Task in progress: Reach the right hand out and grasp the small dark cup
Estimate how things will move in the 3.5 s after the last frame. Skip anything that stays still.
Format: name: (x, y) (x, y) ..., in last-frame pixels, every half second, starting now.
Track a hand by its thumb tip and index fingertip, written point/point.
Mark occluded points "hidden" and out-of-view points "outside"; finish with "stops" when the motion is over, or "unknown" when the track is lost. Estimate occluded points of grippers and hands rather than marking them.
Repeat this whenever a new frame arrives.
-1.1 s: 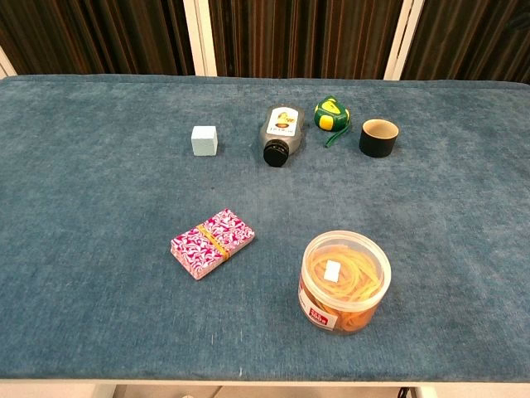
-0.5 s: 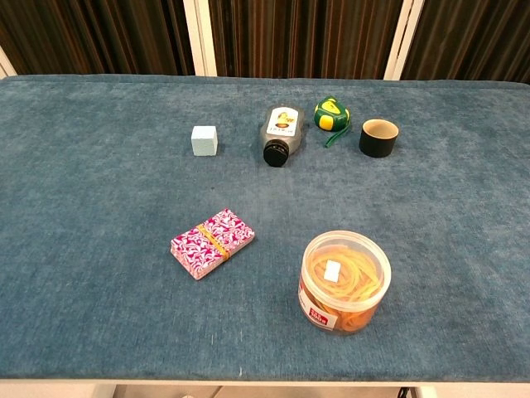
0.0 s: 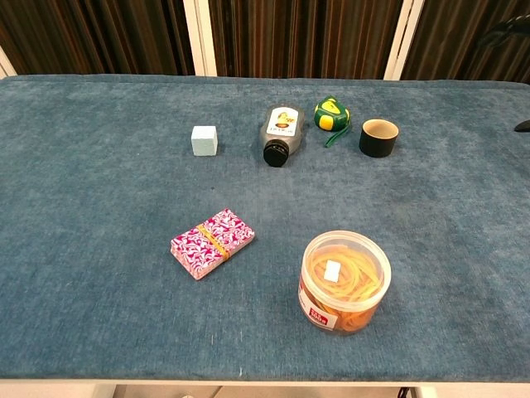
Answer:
small dark cup: (378, 138) (378, 138) (378, 138) (378, 138) (380, 138) (385, 138) (383, 116) (384, 32)
right robot hand: (515, 129)/(479, 45) (450, 145)/(424, 79) (410, 157)/(384, 102) (382, 166)/(360, 123) (372, 167)/(356, 135) (369, 161)/(365, 140) (364, 140)/(362, 116) (359, 60)/(363, 29)

